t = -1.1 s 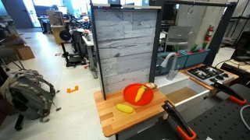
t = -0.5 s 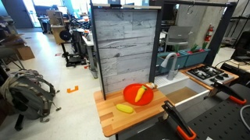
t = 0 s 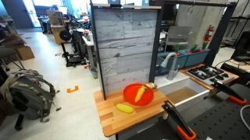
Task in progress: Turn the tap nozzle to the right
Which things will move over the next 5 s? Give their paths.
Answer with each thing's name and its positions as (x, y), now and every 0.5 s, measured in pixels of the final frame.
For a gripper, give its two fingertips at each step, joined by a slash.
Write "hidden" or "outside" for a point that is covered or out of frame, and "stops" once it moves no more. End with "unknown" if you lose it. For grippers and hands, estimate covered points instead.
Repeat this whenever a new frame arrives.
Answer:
grey toy tap nozzle: (170, 65) (170, 65) (170, 65) (170, 65) (170, 65) (170, 65) (170, 65) (170, 65) (171, 66) (174, 66) (175, 66)
gripper: outside (208, 17)/(185, 13) (187, 31)/(169, 25) (190, 38)/(174, 33) (186, 48)/(172, 42) (179, 57)/(166, 51) (174, 61)/(163, 54) (170, 62)/(165, 60) (171, 62)/(167, 60) (178, 63)/(174, 62) (184, 63)/(180, 63)

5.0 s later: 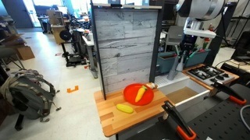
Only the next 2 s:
gripper: (184, 63)/(180, 63) (193, 62)/(186, 63) (205, 59)/(191, 60) (217, 54)/(203, 56) (220, 47)/(207, 48)

